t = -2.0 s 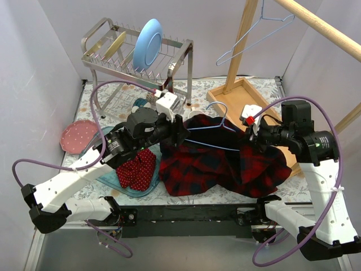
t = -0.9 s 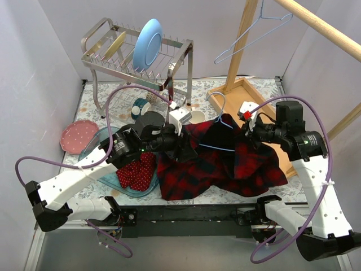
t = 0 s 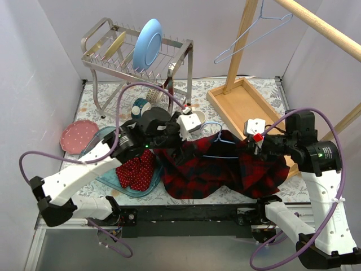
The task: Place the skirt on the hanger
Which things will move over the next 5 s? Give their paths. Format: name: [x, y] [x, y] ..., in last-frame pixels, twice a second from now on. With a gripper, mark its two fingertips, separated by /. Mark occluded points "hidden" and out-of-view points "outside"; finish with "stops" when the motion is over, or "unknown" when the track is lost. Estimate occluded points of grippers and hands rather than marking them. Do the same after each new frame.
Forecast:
red plaid skirt: [220, 165] [218, 168] [209, 166] [208, 168] [214, 168] [225, 165] [240, 150] [255, 123] [272, 119] [299, 108] [301, 115]
blue wire hanger: [217, 145] [213, 147] [208, 144] [209, 143] [216, 147] [231, 146] [255, 126] [281, 96] [303, 84] [331, 82] [333, 84]
robot's left gripper: [187, 137]/[196, 156] [193, 154]/[193, 155] [186, 153]/[186, 154] [189, 153]/[189, 154] [190, 153]/[191, 154] [180, 111]/[191, 136] [158, 116]/[174, 139] [158, 123]/[173, 146] [158, 125]/[172, 148] [159, 124]/[173, 147] [162, 125]/[176, 148]
robot's right gripper: [234, 148]/[234, 146] [233, 152]/[234, 141] [238, 152]/[240, 132] [228, 156]/[226, 140] [227, 151]/[227, 149] [252, 154]/[253, 152] [268, 138]/[269, 137] [289, 116]/[290, 116] [299, 106]/[301, 106] [323, 98]/[324, 99] [318, 105]/[320, 106]

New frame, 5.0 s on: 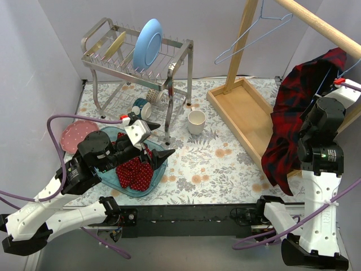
red plaid skirt: [301, 115] [301, 126] [303, 130] stops
blue wire hanger: [333, 85] [332, 94] [332, 98] stops
robot's left gripper: [162, 125]/[176, 148] [161, 125]/[175, 148] [161, 126]/[176, 148] [163, 133]/[177, 153] [157, 140]/[173, 155] [150, 140]/[167, 150] [144, 141]/[162, 146] [138, 145]/[156, 145] [134, 150]/[153, 146] [130, 154]/[149, 147] [131, 155]/[149, 148]
robot's right gripper: [319, 105]/[320, 106] [313, 101]/[328, 108] [310, 103]/[346, 109] [267, 123]/[296, 104] [245, 119]/[260, 98] [217, 133]/[226, 113] [218, 140]/[228, 123] [219, 142]/[231, 124] [219, 143]/[231, 126] stops

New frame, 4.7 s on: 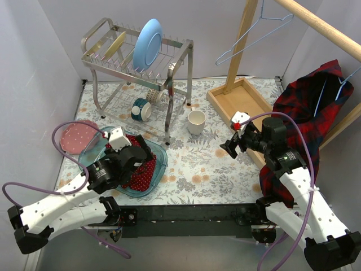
red polka-dot skirt: [132, 161] [132, 162] [131, 161] [155, 126] [188, 153] [196, 168] [196, 173] [197, 172] [199, 170] [206, 164] [215, 158]
robot's left gripper: [130, 155]/[149, 147] [131, 158]/[146, 150] [141, 153]/[141, 153] [149, 108]/[150, 108] [191, 136]/[191, 136] [192, 155]/[199, 155] [177, 131]/[193, 134] [151, 146]/[166, 147] [149, 150]/[164, 150] [163, 155]/[176, 162] [176, 161]/[187, 172]
robot's right gripper: [219, 144]/[231, 127] [219, 145]/[231, 127] [220, 145]/[232, 127] [223, 142]/[236, 124] [235, 131]/[253, 113] [224, 166]/[229, 145] [215, 203]/[204, 184] [203, 211]/[191, 198] [197, 203]/[197, 203] [217, 166]/[217, 166] [249, 141]/[249, 141]

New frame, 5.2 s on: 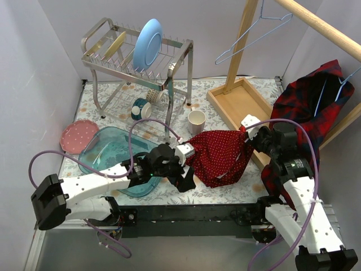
red polka-dot skirt: [219, 156] [218, 155] [218, 155] [218, 155] [221, 152] [226, 144] [215, 163] [202, 187] [202, 186] stops
robot's left gripper: [185, 173]/[196, 185] [197, 182]/[211, 191] [208, 180]/[218, 183] [208, 180]/[208, 180] [191, 161]/[191, 161] [171, 125]/[171, 125] [171, 153]/[171, 153] [176, 161]/[176, 161] [175, 150]/[175, 150] [173, 148]/[176, 148] [169, 148]/[181, 149]
robot's right gripper: [249, 133]/[249, 133] [257, 128]/[257, 128] [256, 127]/[256, 127] [256, 129]/[256, 129] [254, 123]/[254, 123] [273, 92]/[273, 92] [265, 128]/[265, 128] [242, 146]/[242, 146] [240, 145]/[240, 145] [238, 145]/[238, 145] [238, 143]/[239, 141]

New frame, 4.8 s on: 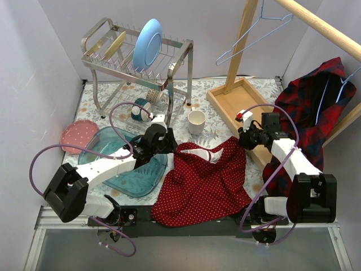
red polka-dot skirt: [202, 184] [202, 184] [203, 183] [203, 183] [203, 180] [203, 176] [203, 178] [203, 178] [203, 178] [203, 178] [203, 173]
robot's left gripper: [170, 144]/[177, 144] [173, 153]/[183, 155] [176, 151]/[180, 151] [177, 151]/[177, 151] [166, 139]/[166, 139] [156, 136]/[156, 136] [158, 135]/[159, 135] [153, 142]/[164, 141] [156, 142]/[165, 141] [160, 143]/[160, 143] [158, 137]/[158, 137]
robot's right gripper: [238, 143]/[239, 142] [238, 142]/[239, 141] [238, 142]/[239, 141] [238, 141]/[239, 140] [240, 137]/[241, 136] [248, 129]/[249, 129] [230, 138]/[234, 133] [217, 137]/[223, 133] [214, 134]/[219, 130] [216, 134]/[216, 134] [222, 122]/[222, 122]

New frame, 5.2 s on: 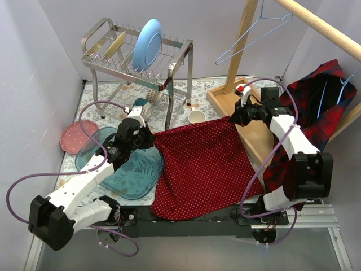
red polka-dot skirt: [203, 169] [202, 156] [205, 155] [204, 165] [206, 171] [205, 165] [204, 158] [210, 136] [213, 137] [213, 175] [210, 174]
robot's left gripper: [154, 137]/[154, 137] [154, 113]/[154, 113] [165, 150]/[165, 150] [170, 181]/[170, 181] [177, 199]/[177, 199] [180, 146]/[180, 146] [169, 132]/[169, 132] [162, 117]/[162, 117] [143, 119]/[143, 119] [167, 133]/[167, 133] [170, 141]/[170, 141]
robot's right gripper: [229, 119]/[229, 119] [239, 103]/[239, 103] [242, 143]/[242, 143] [245, 165]/[245, 165] [247, 172]/[247, 172] [252, 125]/[252, 125] [241, 121]/[241, 121] [250, 98]/[250, 98] [283, 99]/[283, 99] [258, 117]/[258, 117] [239, 131]/[239, 131]

